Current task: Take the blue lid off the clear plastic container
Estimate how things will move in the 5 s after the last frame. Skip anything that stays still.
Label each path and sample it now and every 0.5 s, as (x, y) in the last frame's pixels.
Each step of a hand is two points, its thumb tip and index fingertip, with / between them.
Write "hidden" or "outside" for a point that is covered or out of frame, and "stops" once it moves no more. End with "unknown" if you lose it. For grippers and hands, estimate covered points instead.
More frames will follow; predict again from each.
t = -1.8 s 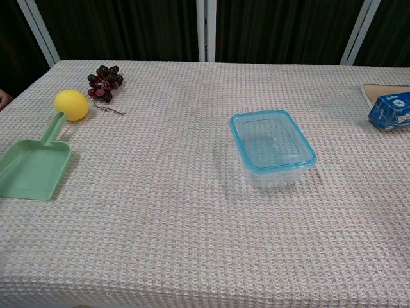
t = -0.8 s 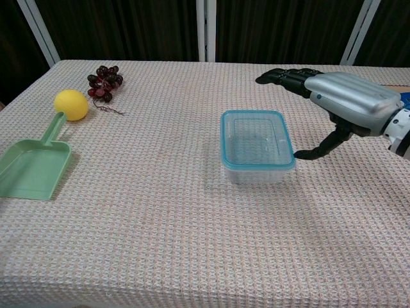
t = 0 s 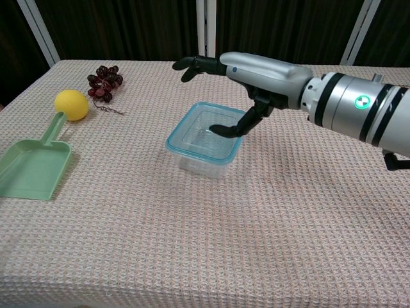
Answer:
blue lid: (209, 132) (209, 132) (219, 136) (244, 145) (245, 146) (245, 146) (245, 146) (243, 143) stops
clear plastic container: (209, 142) (209, 142) (219, 147) (244, 155) stops
left robot hand: outside outside outside outside outside (158, 187)/(225, 94) (220, 181)/(275, 108) (224, 172)/(267, 108) (218, 172)/(256, 114) (219, 172)/(251, 119) (221, 172)/(247, 122)
right robot hand: (211, 128)/(174, 67) (181, 73)/(149, 65) (216, 100)/(185, 95) (281, 118)/(245, 107) (320, 126)/(294, 62) (409, 132)/(392, 65) outside outside outside outside (342, 131)/(315, 60)

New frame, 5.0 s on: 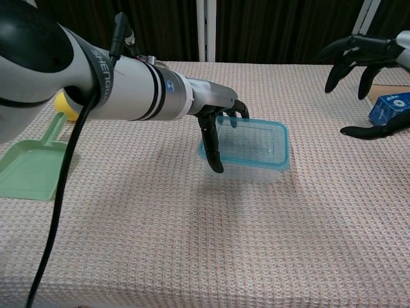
blue lid: (245, 142) (247, 142) (248, 142) (248, 140) (249, 137) (250, 136) (252, 135) (253, 134) (258, 128) (274, 108) (306, 96)
clear plastic container: (244, 153) (247, 153) (247, 153) (247, 152) (248, 150) (249, 148) (251, 148) (253, 154) (253, 156) stops
left robot hand: (221, 172)/(247, 122) (224, 173)/(249, 123) (225, 174)/(249, 123) (225, 174)/(248, 123) (225, 175)/(248, 122) (225, 175)/(250, 121) (226, 174)/(253, 120) (228, 177)/(256, 124) (224, 172)/(256, 114) (198, 155)/(230, 93) (127, 116)/(151, 44)
right robot hand: (342, 131)/(315, 60) (291, 170)/(287, 144) (283, 176)/(279, 150) (281, 171)/(279, 143) (282, 163)/(281, 134) (285, 156)/(285, 127) (289, 149)/(290, 120) (280, 142)/(280, 124) (275, 136)/(289, 129) (289, 119)/(312, 117) (320, 106)/(340, 105)

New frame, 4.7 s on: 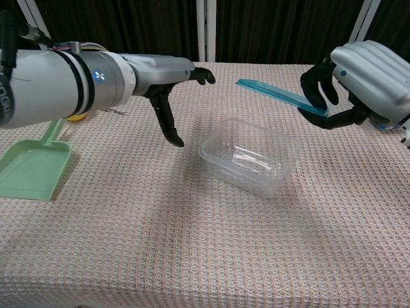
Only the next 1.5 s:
blue lid: (283, 98) (322, 95) (319, 112) (316, 128)
left robot hand: (182, 146)/(213, 83) (90, 96)/(110, 17) outside outside
right robot hand: (299, 109)/(324, 108) (333, 103)/(350, 102) outside outside

